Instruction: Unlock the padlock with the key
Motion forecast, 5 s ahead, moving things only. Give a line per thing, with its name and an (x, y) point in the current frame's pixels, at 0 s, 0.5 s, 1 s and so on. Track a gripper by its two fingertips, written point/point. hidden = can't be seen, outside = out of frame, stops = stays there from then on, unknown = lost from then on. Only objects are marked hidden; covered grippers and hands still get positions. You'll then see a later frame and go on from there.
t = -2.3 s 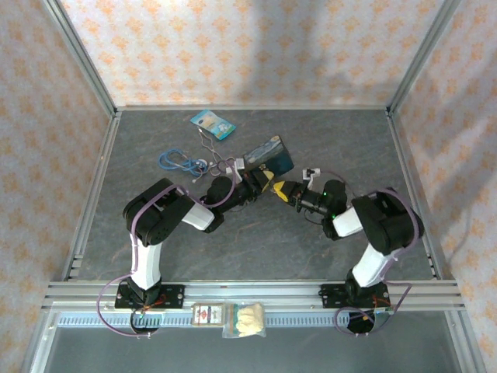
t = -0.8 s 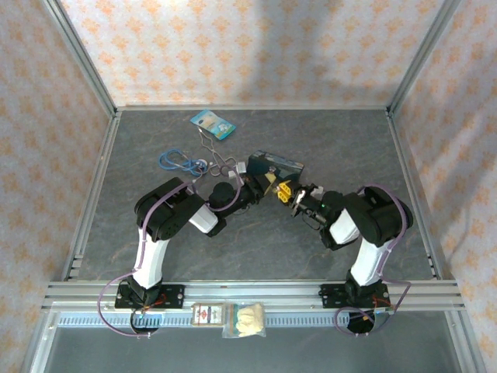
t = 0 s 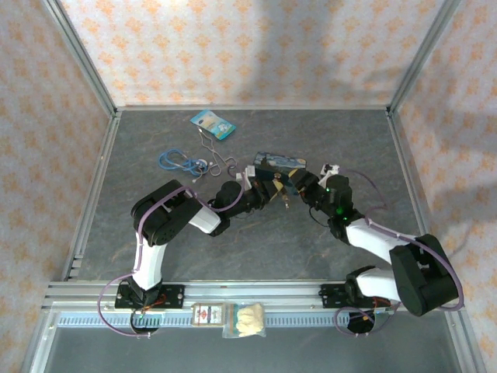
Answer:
small black padlock: (284, 196) (277, 199) (275, 203) hidden hidden hidden hidden hidden (277, 194) stops
small silver keys: (287, 204) (280, 208) (277, 214) hidden hidden hidden hidden hidden (282, 209) (279, 207) (277, 205)
robot's left gripper: (281, 186)/(281, 186) (276, 196)/(276, 196) (266, 201)/(273, 197) (237, 183)/(244, 177) (237, 182)/(243, 175) (237, 182)/(243, 175) (237, 182)/(243, 176) (235, 184)/(241, 177) (231, 185)/(236, 178) (230, 184)/(235, 178) (233, 180)/(238, 173)
robot's right gripper: (292, 173)/(296, 180) (287, 186)/(292, 193) (287, 189)/(297, 195) (263, 196)/(276, 197) (265, 200)/(278, 199) (272, 200)/(283, 198) (277, 202)/(286, 200) (280, 197)/(282, 197) (277, 194)/(278, 194) stops

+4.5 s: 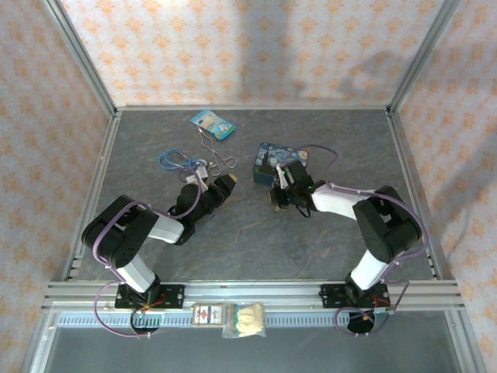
small black padlock: (275, 194) (275, 191) hidden hidden (267, 185) (267, 185) (267, 184) (266, 183) (259, 183) (250, 183) (243, 196)
small silver keys: (279, 207) (277, 205) hidden hidden hidden hidden (275, 192) (275, 193) (269, 192) (259, 190) (251, 207)
robot's left gripper: (230, 184)/(235, 178) (233, 180)/(238, 174) (236, 178)/(241, 173) (247, 186)/(251, 182) (256, 176)/(260, 172) (263, 175)/(263, 175) (264, 174)/(264, 174) (261, 175)/(261, 175) (255, 177)/(255, 177) (245, 174)/(245, 174) (239, 188)/(239, 188)
robot's right gripper: (274, 196)/(280, 194) (276, 194)/(276, 194) (282, 192)/(282, 192) (274, 185)/(274, 185) (271, 187)/(271, 187) (269, 188)/(269, 188) (265, 185)/(275, 178) (283, 166)/(298, 169) (284, 171)/(298, 177) (286, 169)/(301, 176) (305, 149)/(331, 159)

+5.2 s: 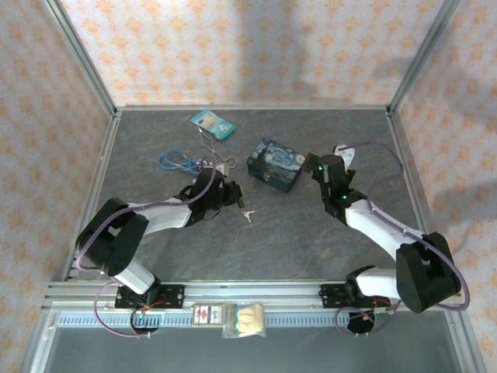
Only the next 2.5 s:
robot's left gripper: (240, 190)/(240, 190) (240, 197)/(248, 195) (207, 164)/(226, 159) (143, 175)/(171, 164) (128, 181)/(154, 169) (134, 179)/(161, 170)
robot's right gripper: (315, 156)/(341, 167) (317, 166)/(344, 175) (332, 164)/(359, 172) (338, 172)/(364, 179) stops

